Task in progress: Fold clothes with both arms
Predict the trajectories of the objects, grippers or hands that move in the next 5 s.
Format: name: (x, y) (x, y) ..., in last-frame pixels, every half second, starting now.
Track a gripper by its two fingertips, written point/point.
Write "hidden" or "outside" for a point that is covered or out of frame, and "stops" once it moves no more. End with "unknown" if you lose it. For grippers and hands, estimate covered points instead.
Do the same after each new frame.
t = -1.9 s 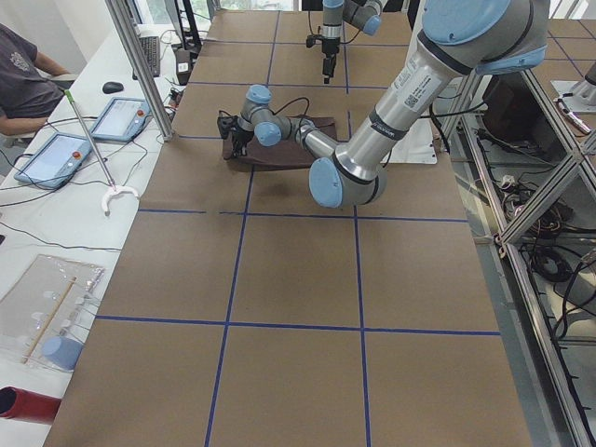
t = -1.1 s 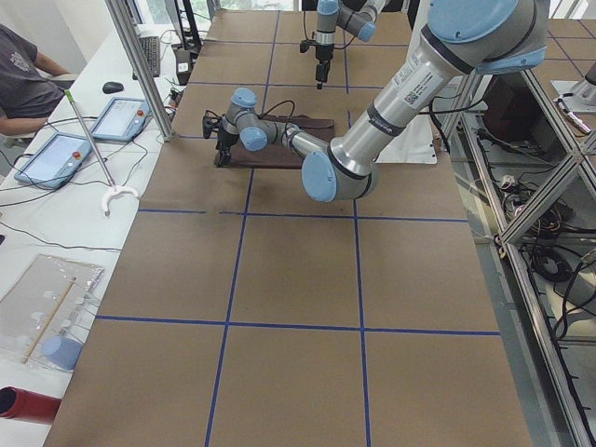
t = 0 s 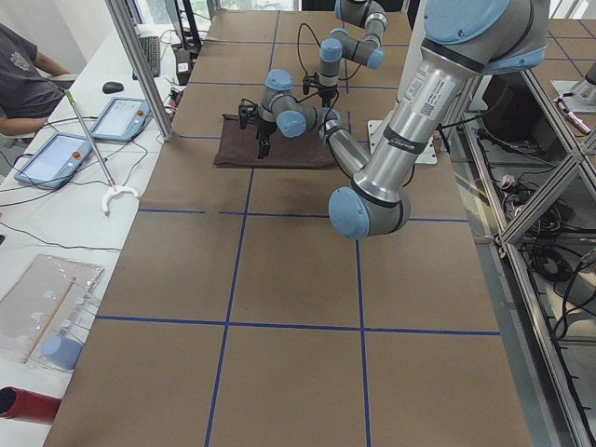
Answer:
robot's left gripper: (260, 158)/(259, 140) (263, 159)/(262, 141) (264, 159)/(262, 142) (264, 160)/(263, 142) (267, 160)/(266, 142) (271, 157)/(269, 140) stops
robot's right gripper: (325, 124)/(326, 111) (327, 131)/(328, 117) (329, 130)/(329, 115) (328, 126)/(329, 111) (327, 119)/(327, 104) (326, 107)/(326, 92) (315, 107)/(314, 93) (311, 121)/(309, 107) (317, 127)/(314, 113) stops

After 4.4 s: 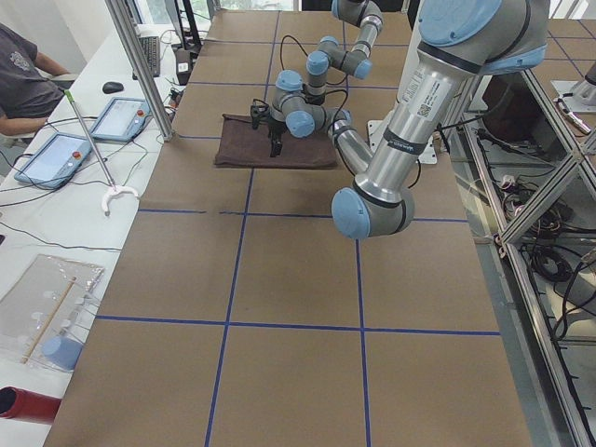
robot's left gripper: (272, 157)/(270, 139) (272, 156)/(271, 138) (272, 155)/(271, 137) (273, 154)/(271, 136) (286, 156)/(282, 138) (326, 163)/(316, 148) (339, 167)/(328, 154) (337, 167)/(329, 156) (333, 158)/(333, 158) (333, 152)/(333, 151) (333, 151)/(333, 151)
robot's right gripper: (318, 127)/(314, 113) (317, 125)/(314, 111) (315, 120)/(312, 105) (319, 102)/(316, 88) (314, 93)/(311, 81) (311, 92)/(309, 81) (311, 92)/(309, 81) (311, 92)/(309, 81) (311, 92)/(309, 80) (315, 96)/(317, 85) (320, 117)/(330, 109)

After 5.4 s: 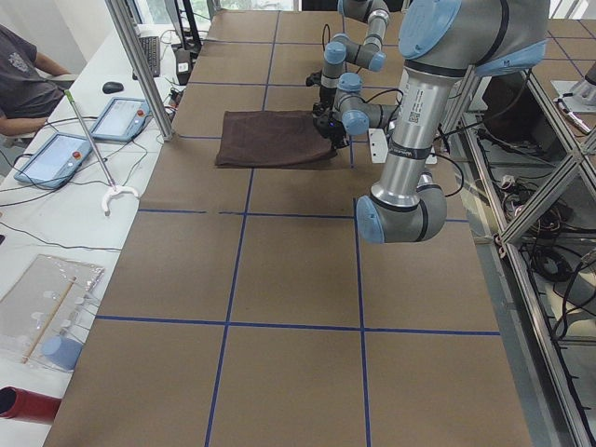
dark brown cloth: (277, 140) (277, 140) (277, 140) (277, 140) (277, 139) (278, 138) (282, 138) (287, 138) (290, 139) (287, 141) (285, 142)
robot's left gripper: (333, 151)/(333, 150) (332, 150)/(332, 150) (331, 150)/(331, 150) (331, 150)/(330, 150) (330, 150)/(330, 150) (330, 150)/(330, 150) (330, 150)/(330, 150) (333, 150)/(333, 149) (356, 142)/(355, 142) (354, 142)/(354, 141) (319, 140)/(319, 140)
robot's right gripper: (318, 124)/(331, 116) (322, 126)/(334, 117) (325, 127)/(338, 118) (327, 128)/(339, 119) (328, 128)/(339, 120) (330, 126)/(335, 123) (329, 123)/(330, 122) (329, 116)/(330, 116) (338, 113)/(338, 112) (336, 112)/(336, 112) (314, 105)/(315, 105)

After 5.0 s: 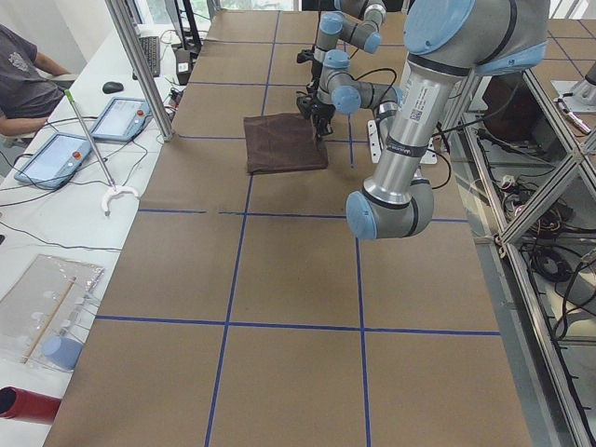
dark brown cloth: (285, 142) (281, 143) (278, 143) (276, 143) stops
robot's left gripper: (319, 140)/(319, 140) (296, 137)/(296, 137) (283, 141)/(283, 140) (246, 149)/(246, 148) (210, 172)/(207, 156) (205, 180)/(205, 162) (194, 201)/(202, 181) (202, 252)/(220, 229) (219, 287)/(238, 262) (230, 305)/(247, 278) (240, 313)/(255, 284)
robot's right gripper: (314, 105)/(315, 105) (295, 110)/(295, 110) (281, 114)/(281, 114) (251, 117)/(251, 116) (229, 106)/(235, 99) (225, 87)/(232, 77) (243, 46)/(244, 38) (268, 18)/(267, 12) (283, 9)/(282, 3) (285, 8)/(286, 1) (294, 4)/outside

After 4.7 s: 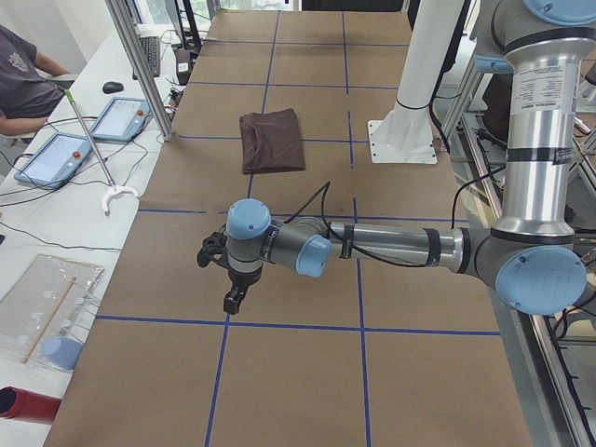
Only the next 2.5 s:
robot's left gripper: (235, 310)/(251, 282) (243, 316)/(260, 288) (254, 333)/(269, 301) (258, 333)/(272, 300) (259, 331)/(268, 298) (261, 331)/(266, 297)

